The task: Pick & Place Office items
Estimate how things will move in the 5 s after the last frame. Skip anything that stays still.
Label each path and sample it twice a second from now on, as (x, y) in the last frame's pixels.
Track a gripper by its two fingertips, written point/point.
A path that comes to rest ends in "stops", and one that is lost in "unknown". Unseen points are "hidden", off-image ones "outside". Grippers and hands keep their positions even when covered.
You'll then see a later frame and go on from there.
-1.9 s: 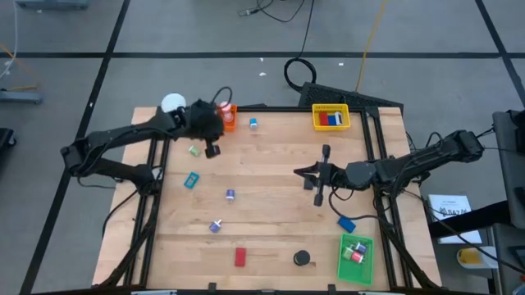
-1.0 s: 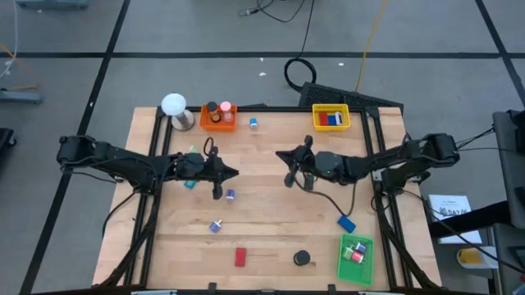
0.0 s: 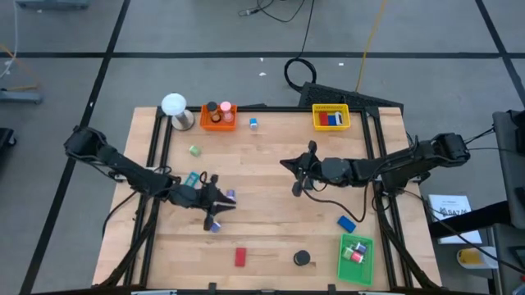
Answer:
robot's left gripper: (237, 204)/(236, 208) (240, 210)/(240, 214) (240, 203)/(240, 204) (225, 214)/(225, 215) (209, 221)/(210, 222) (205, 221)/(207, 228) (203, 224)/(206, 231) (207, 215)/(214, 227) (208, 215)/(214, 228) (212, 215)/(216, 226) (214, 217)/(216, 224)

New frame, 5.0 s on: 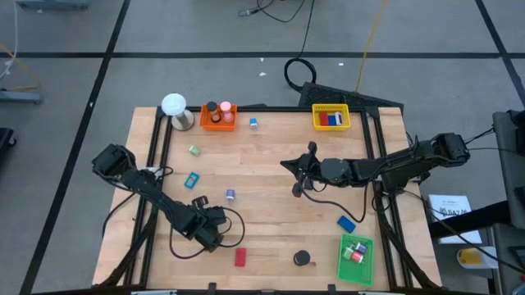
purple thread spool with white ends: hidden (245, 220) (271, 214) (284, 209) (282, 207) stops
robot's left gripper: (214, 217)/(216, 224) (235, 210)/(237, 216) (280, 208)/(280, 215) (287, 201)/(287, 209) (282, 200)/(282, 209) (268, 194)/(268, 204) (236, 192)/(236, 197) (228, 185)/(228, 190) (225, 180)/(226, 185) (221, 187)/(221, 187) (221, 186)/(221, 188)
robot's right gripper: (281, 162)/(281, 162) (281, 162)/(281, 162) (281, 162)/(281, 162) (281, 162)/(281, 162) (281, 162)/(281, 162) (281, 162)/(281, 162) (281, 162)/(281, 162) (281, 162)/(281, 162) (281, 162)/(281, 162) (279, 160)/(279, 160) (283, 178)/(284, 177)

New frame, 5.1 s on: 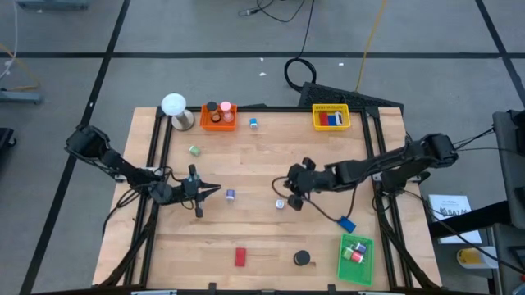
robot's right gripper: (283, 186)/(284, 183) (281, 207)/(285, 194) (277, 208)/(282, 194) (275, 208)/(278, 199) (280, 202)/(282, 195) (308, 203)/(311, 198) (310, 202)/(313, 196) (310, 205)/(315, 197) (326, 217)/(329, 211) (355, 258)/(360, 253) (356, 271)/(361, 265)

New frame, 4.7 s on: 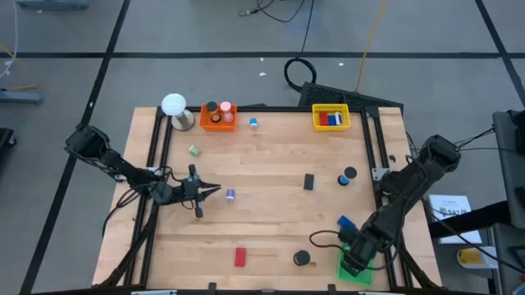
robot's right gripper: (358, 265)/(362, 260) (355, 271)/(360, 265) (354, 271)/(360, 264) (355, 269)/(359, 262) (338, 241)/(338, 241) (308, 224)/(308, 224) (299, 196)/(299, 196) (295, 189)/(295, 189) (298, 194)/(298, 194) (318, 213)/(319, 210) (313, 198)/(321, 188)

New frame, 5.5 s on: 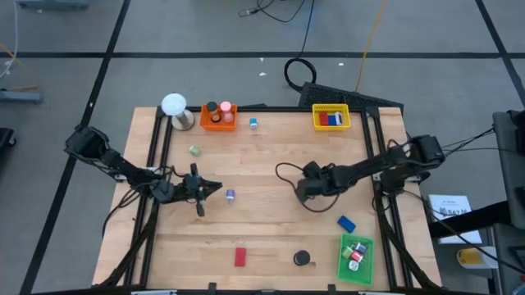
robot's right gripper: (303, 184)/(315, 175) (302, 184)/(307, 179) (299, 188)/(304, 176) (301, 188)/(307, 179) (300, 187)/(304, 181) (300, 185)/(305, 178) (300, 188)/(305, 177) (305, 181)/(308, 174) (309, 170)/(313, 164) (319, 139)/(324, 135) (317, 107)/(325, 104)

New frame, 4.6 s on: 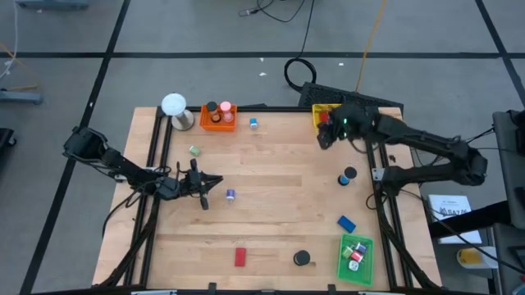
robot's left gripper: (223, 177)/(223, 179) (223, 177)/(223, 179) (223, 177)/(223, 179) (223, 177)/(223, 179) (223, 177)/(223, 179) (223, 177)/(223, 179) (223, 177)/(223, 179) (223, 177)/(223, 179) (223, 176)/(224, 178) (229, 172)/(230, 174) (232, 171)/(233, 173)
robot's right gripper: (319, 132)/(325, 128) (318, 105)/(325, 103) (324, 111)/(331, 109) (321, 116)/(327, 115) (319, 117)/(326, 116) (319, 120)/(328, 118) (320, 106)/(330, 103) (314, 119)/(316, 117) (310, 124)/(311, 123) stops

